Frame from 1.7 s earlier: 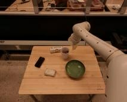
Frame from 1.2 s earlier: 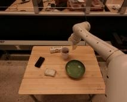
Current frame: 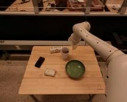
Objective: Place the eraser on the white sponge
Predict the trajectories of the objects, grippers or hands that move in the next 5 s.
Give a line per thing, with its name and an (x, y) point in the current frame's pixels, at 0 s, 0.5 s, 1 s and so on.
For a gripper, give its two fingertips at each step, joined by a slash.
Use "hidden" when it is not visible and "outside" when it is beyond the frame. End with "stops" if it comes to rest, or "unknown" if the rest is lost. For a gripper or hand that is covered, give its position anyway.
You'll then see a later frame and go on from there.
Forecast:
robot's right gripper: (73, 49)/(69, 41) (73, 49)/(69, 41) (63, 49)/(56, 40) (53, 55)/(43, 49) (52, 56)/(42, 51) (48, 53)/(37, 50) (45, 54)/(35, 53) (40, 58)/(30, 55) (43, 59)/(34, 55) (44, 60)/(35, 57) (45, 60)/(36, 58)

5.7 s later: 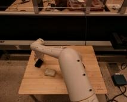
black eraser: (40, 62) (39, 61) (39, 60) (41, 60) (46, 64) (47, 69) (48, 73) (49, 72) stops
robot's right gripper: (44, 61)/(35, 60) (42, 62)/(36, 61) (38, 60)/(37, 59) (41, 58)/(40, 58) (47, 62)/(46, 61) (47, 66)/(46, 66) (48, 70)/(48, 70) (50, 70)/(49, 70) (52, 70)/(46, 69) (54, 70)/(44, 68) (54, 70)/(44, 68)

